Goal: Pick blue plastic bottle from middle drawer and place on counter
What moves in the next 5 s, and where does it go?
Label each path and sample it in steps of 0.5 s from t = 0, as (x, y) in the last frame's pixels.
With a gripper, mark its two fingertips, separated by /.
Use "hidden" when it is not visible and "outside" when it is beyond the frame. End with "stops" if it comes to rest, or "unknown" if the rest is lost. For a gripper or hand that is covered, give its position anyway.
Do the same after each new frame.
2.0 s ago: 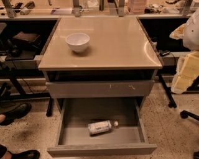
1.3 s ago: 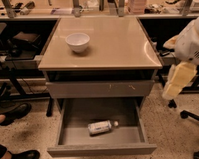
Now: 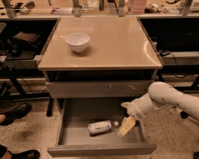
plastic bottle with blue and white label: (102, 127) (102, 127) (102, 127) (102, 127) (102, 127) (102, 127) (102, 127) (102, 127) (102, 126) (99, 125) (98, 124)
robot gripper with yellow padded fingers: (120, 135)/(122, 105) (116, 135)/(120, 106) (106, 136)/(117, 111) (98, 136)/(113, 116) (96, 134)/(112, 115) (86, 148)/(103, 123) (82, 150)/(100, 124) (82, 149)/(100, 123) (85, 143)/(99, 119) (84, 131)/(97, 112) (84, 127)/(98, 109)

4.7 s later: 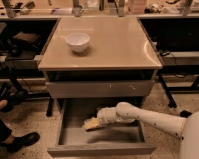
robot gripper with yellow padded fingers: (83, 128)/(97, 110) (85, 126)/(99, 108) (86, 125)/(100, 107) (86, 125)/(99, 108) (86, 129)/(97, 111) (88, 130)/(99, 112) (88, 131)/(99, 113) (89, 130)/(100, 114) (90, 129)/(99, 115) (92, 124)/(98, 116) (92, 123)/(99, 116)

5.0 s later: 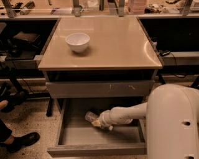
plastic bottle with blue and white label: (98, 120) (109, 119) (114, 116) (116, 112) (127, 112) (138, 116) (144, 115) (150, 107) (163, 91) (174, 78) (178, 75)
robot gripper with yellow padded fingers: (92, 123)/(99, 116) (103, 121)/(111, 112) (107, 118)/(115, 109) (108, 114)/(117, 106) (118, 113)/(128, 105) (129, 117)/(140, 109) (134, 117)/(146, 108) (139, 109)/(152, 100) (151, 94)/(165, 84) (160, 81)/(178, 69) (163, 79)/(182, 66)

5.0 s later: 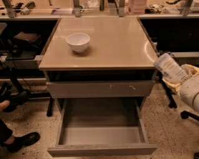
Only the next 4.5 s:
plastic bottle with blue and white label: (178, 75) (164, 61) (143, 42) (137, 31) (136, 24) (132, 28) (130, 35) (129, 39) stops
robot gripper with yellow padded fingers: (163, 79)/(182, 66) (151, 67)/(167, 51) (132, 49)/(146, 32) (127, 40)/(140, 22) (126, 31)/(138, 14) (124, 34)/(134, 20) (122, 39)/(132, 27) (122, 43)/(132, 32) stops

